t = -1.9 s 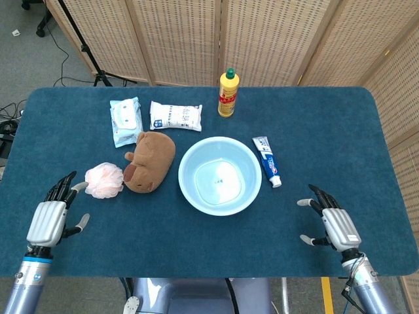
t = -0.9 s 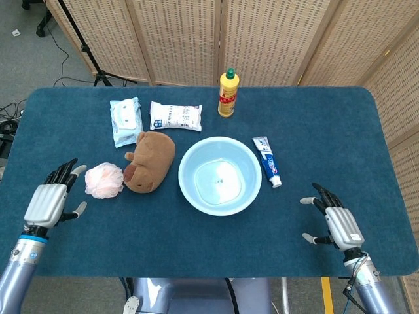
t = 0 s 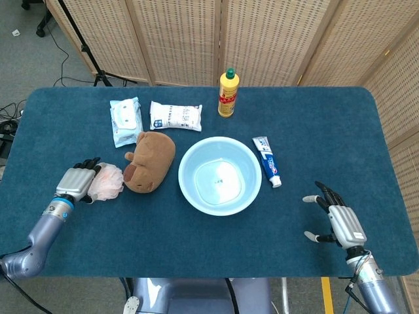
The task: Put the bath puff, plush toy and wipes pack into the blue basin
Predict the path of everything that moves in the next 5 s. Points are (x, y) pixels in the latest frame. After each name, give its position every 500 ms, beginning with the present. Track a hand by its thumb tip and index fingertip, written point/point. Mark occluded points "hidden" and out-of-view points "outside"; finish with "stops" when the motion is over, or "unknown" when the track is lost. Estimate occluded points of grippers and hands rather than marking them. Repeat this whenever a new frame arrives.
pink bath puff: (105, 182) (108, 184) (118, 174) (148, 156) (209, 164) (208, 170) (206, 173) stops
left robot hand: (94, 200)/(105, 166) (98, 198)/(107, 169) (106, 182)/(113, 158) (133, 165)/(141, 140) (194, 170)/(204, 148) (191, 166)/(201, 134) (155, 162)/(161, 123) (117, 175)/(125, 136) (118, 186)/(135, 153) (123, 185)/(143, 158) (133, 180)/(151, 161)
right robot hand: (306, 233)/(304, 199) (306, 234)/(304, 199) (306, 233)/(304, 198) (307, 232)/(305, 197) (310, 228)/(310, 195) (312, 227)/(314, 190) (315, 224)/(324, 176) stops

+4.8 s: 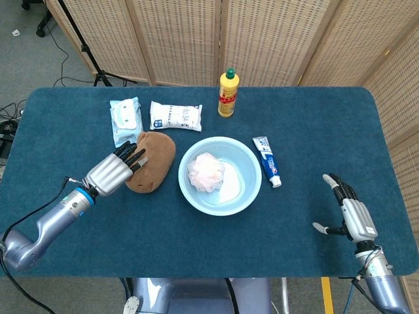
brown plush toy: (149, 162) (153, 161) (157, 158) (156, 153) (158, 145) (189, 144) (227, 164) (227, 169) (230, 179) stops
left robot hand: (128, 181)/(147, 160) (138, 177)/(155, 159) (144, 173)/(161, 155) (143, 169)/(159, 149) (139, 164)/(156, 139) (165, 164)/(182, 138) (200, 186)/(223, 157) (199, 184)/(218, 157) (178, 174)/(199, 147) (147, 165)/(167, 135) (118, 152)/(137, 122)

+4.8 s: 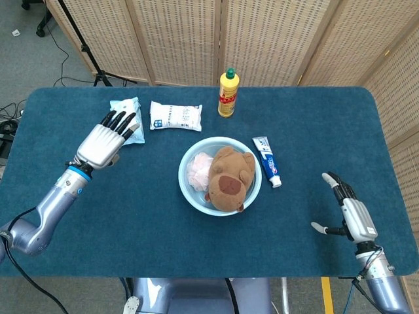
light blue wipes pack: (127, 122) (127, 122) (127, 122) (127, 122) (127, 122) (127, 122) (127, 123) (128, 127) (137, 140) (140, 156) (138, 162)
left robot hand: (118, 157)/(139, 125) (117, 144)/(134, 118) (116, 138)/(129, 115) (120, 136)/(131, 114) (123, 134)/(135, 113) (125, 134)/(137, 115) (125, 134)/(137, 118) (129, 139)/(140, 127) (138, 153)/(151, 143) (133, 171)/(147, 164) (118, 179)/(137, 162)
right robot hand: (312, 224)/(323, 175) (316, 221)/(328, 173) (319, 219)/(332, 172) (322, 218)/(336, 171) (324, 216)/(338, 170) stops

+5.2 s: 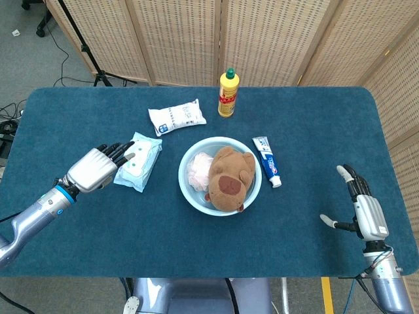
light blue wipes pack: (138, 162) (138, 162) (138, 162) (137, 162) (136, 163) (134, 164) (134, 161) (137, 151) (161, 139) (201, 138) (228, 152)
left robot hand: (113, 179)/(134, 155) (120, 161)/(139, 144) (134, 168)/(155, 152) (134, 169)/(153, 158) (133, 169)/(149, 160) (132, 170)/(147, 162) (129, 166)/(145, 157) (131, 155)/(147, 144) (154, 144)/(171, 133) (195, 144)/(212, 132) (223, 158)/(240, 147)
right robot hand: (321, 216)/(338, 167) (325, 213)/(344, 165) (327, 211)/(346, 164) (327, 210)/(346, 164) (326, 211)/(346, 164) (326, 211)/(346, 164) (326, 211)/(346, 164) (326, 212)/(347, 164) (329, 211)/(351, 163) (335, 208)/(360, 161) (340, 206)/(367, 159)

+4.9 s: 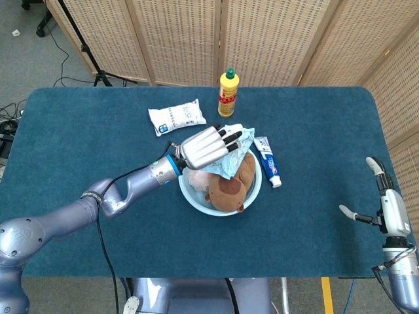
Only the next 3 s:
light blue wipes pack: (227, 150) (227, 157) (221, 156) (218, 157) stops
left robot hand: (223, 156)/(240, 144) (222, 165)/(240, 155) (215, 163)/(234, 151) (209, 159)/(232, 139) (190, 151)/(213, 125) (136, 161)/(147, 129) (90, 187)/(92, 152)
right robot hand: (340, 206)/(367, 159) (340, 207)/(367, 159) (340, 207)/(366, 159) (338, 208)/(365, 159) (336, 209)/(361, 161) (333, 213)/(355, 164) (329, 216)/(346, 168)

